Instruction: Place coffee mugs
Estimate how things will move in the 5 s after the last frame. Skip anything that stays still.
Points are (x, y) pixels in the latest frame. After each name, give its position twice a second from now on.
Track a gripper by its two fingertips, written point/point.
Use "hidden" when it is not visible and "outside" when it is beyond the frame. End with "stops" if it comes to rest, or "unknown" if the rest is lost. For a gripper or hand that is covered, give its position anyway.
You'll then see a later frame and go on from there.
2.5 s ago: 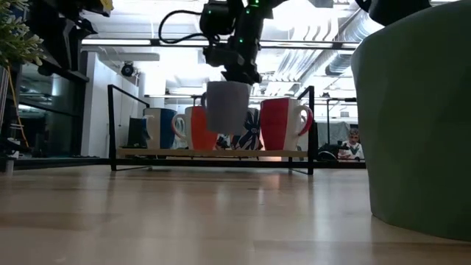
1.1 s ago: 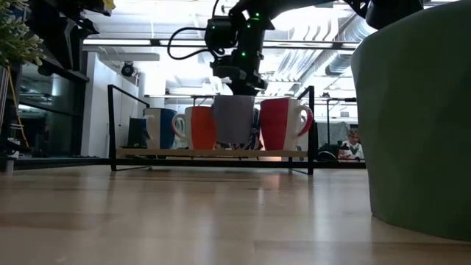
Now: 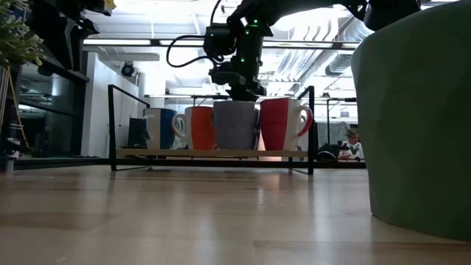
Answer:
green mug: (427, 124) (427, 124) (427, 124) (427, 124) (427, 124) (427, 124) (427, 124) (427, 124) (428, 124) (396, 120) (312, 110)
left gripper: (67, 70)/(77, 71) (67, 70)/(77, 71) (67, 70)/(77, 71) (70, 69)/(79, 69) (80, 56)/(99, 57) (92, 39)/(124, 42) (117, 61)/(132, 61) (102, 79)/(110, 79) (78, 82)/(88, 82) (68, 80)/(78, 80) (64, 77)/(73, 77)
right gripper: (240, 116)/(244, 116) (239, 115)/(245, 116) (235, 105)/(242, 107) (252, 74)/(257, 71) (309, 52)/(316, 51) (376, 34)/(386, 37) (399, 52)/(412, 48) (387, 81)/(409, 71) (381, 108)/(385, 105) (359, 116)/(345, 121) (301, 96)/(296, 99)

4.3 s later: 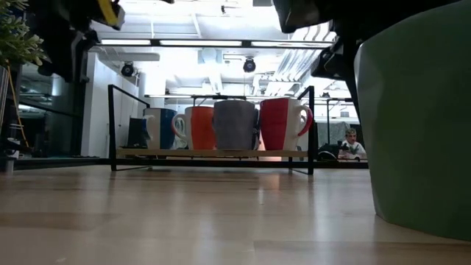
green mug: (430, 124) (346, 114) (262, 104) (192, 72) (181, 82) (182, 96) (185, 116) (191, 138) (188, 143) stops
left gripper: (69, 82)/(80, 82) (65, 79)/(75, 78) (61, 76)/(70, 75) (63, 73)/(73, 73) (67, 71)/(77, 71) (69, 70)/(79, 70) (71, 70)/(80, 70) (71, 69)/(81, 69) (71, 69)/(81, 69) (80, 67)/(88, 67) (100, 62)/(106, 60)
right gripper: (383, 124)/(364, 130) (324, 104)/(316, 108) (266, 84)/(267, 86) (205, 59)/(208, 62) (194, 75)/(198, 77) (195, 86)/(200, 88) (199, 103)/(203, 105) (203, 121)/(210, 123) (192, 119)/(209, 119) (176, 101)/(209, 96) (164, 75)/(215, 69)

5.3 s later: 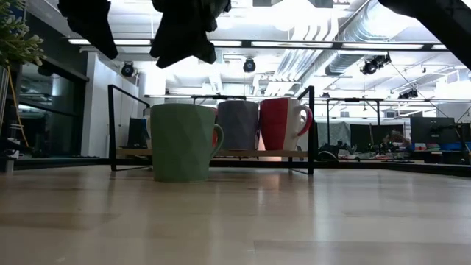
left gripper: (110, 59)/(117, 55) (111, 59)/(118, 55) (115, 59)/(121, 54) (121, 57)/(130, 50) outside outside outside outside outside outside outside
right gripper: (159, 67)/(212, 63) (168, 57)/(219, 58) (309, 55)/(318, 49) (419, 50)/(428, 49) (458, 106)/(470, 106) (451, 109)/(468, 106) (445, 107)/(458, 106) (445, 107)/(458, 106) (450, 104)/(463, 104) (453, 104)/(465, 104) (440, 102)/(451, 104)

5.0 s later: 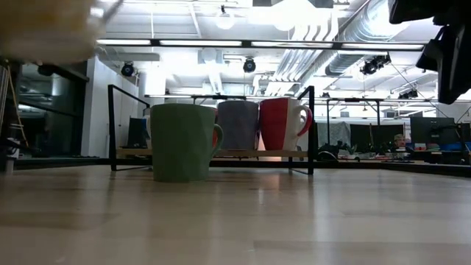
yellow patterned mug: (50, 21) (140, 54) (151, 90) (146, 114) (144, 122) stops
left gripper: outside (156, 44)/(162, 46) (150, 76)/(155, 77) (146, 100)/(150, 101) (143, 108)/(149, 108) (140, 108)/(149, 107) (142, 90)/(147, 88) (144, 36)/(148, 33) outside outside outside
right gripper: (440, 102)/(451, 104) (432, 97)/(443, 99) (429, 95)/(441, 98) (428, 93)/(439, 96) (426, 90)/(436, 93) (424, 85)/(435, 88) (423, 84)/(434, 87) (405, 79)/(416, 76) (310, 47)/(347, 56) (254, 45)/(295, 47) (212, 67)/(227, 62)

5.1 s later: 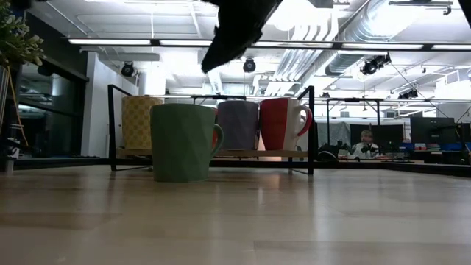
green mug: (185, 142) (186, 142) (187, 142) (188, 142) (180, 142) (169, 126) (181, 123) (189, 122) (194, 123) stops
right gripper: (203, 72)/(212, 66) (201, 86)/(209, 83) (198, 101)/(205, 100) (196, 115)/(202, 116) (181, 115)/(186, 116) (170, 103)/(175, 105) (181, 104)/(186, 106) (188, 106)/(193, 107) (194, 107)/(199, 109) stops

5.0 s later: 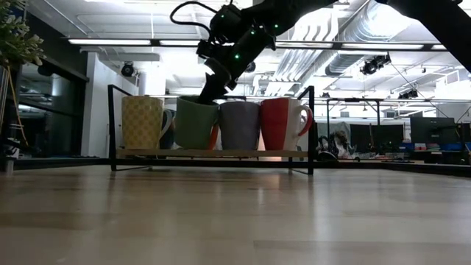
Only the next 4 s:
right gripper: (196, 109)/(200, 110) (194, 106)/(198, 107) (194, 106)/(198, 107) (190, 104)/(203, 107) (191, 95)/(206, 96) (196, 73)/(212, 69) (238, 63)/(245, 57) (244, 46)/(249, 41) outside

